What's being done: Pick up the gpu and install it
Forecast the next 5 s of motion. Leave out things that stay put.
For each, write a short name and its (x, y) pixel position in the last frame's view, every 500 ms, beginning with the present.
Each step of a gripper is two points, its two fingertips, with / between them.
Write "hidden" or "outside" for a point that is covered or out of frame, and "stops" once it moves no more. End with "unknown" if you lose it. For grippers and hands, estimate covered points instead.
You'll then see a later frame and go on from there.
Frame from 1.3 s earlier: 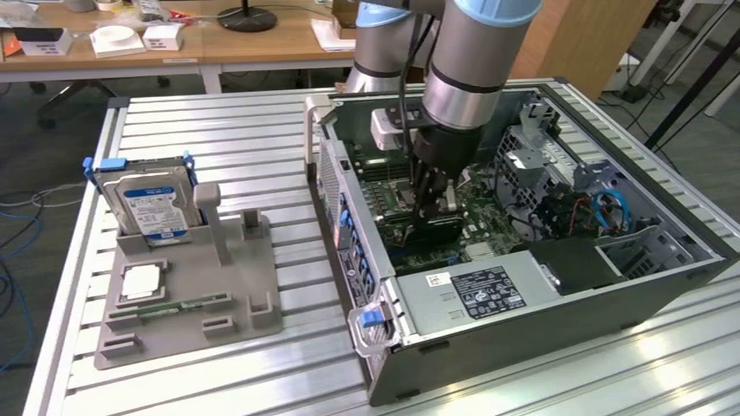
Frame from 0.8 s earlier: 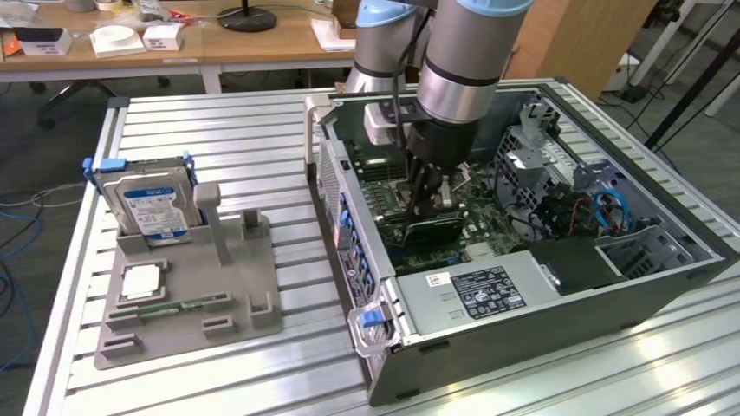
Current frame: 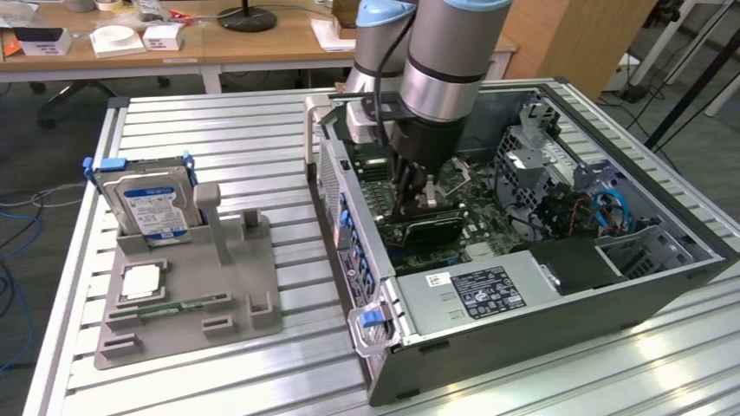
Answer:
gripper: (402, 221)/(402, 221) (396, 219)/(396, 219) (389, 218)/(389, 218) (381, 218)/(381, 218) (375, 219)/(375, 219) (373, 218)/(374, 218) stops

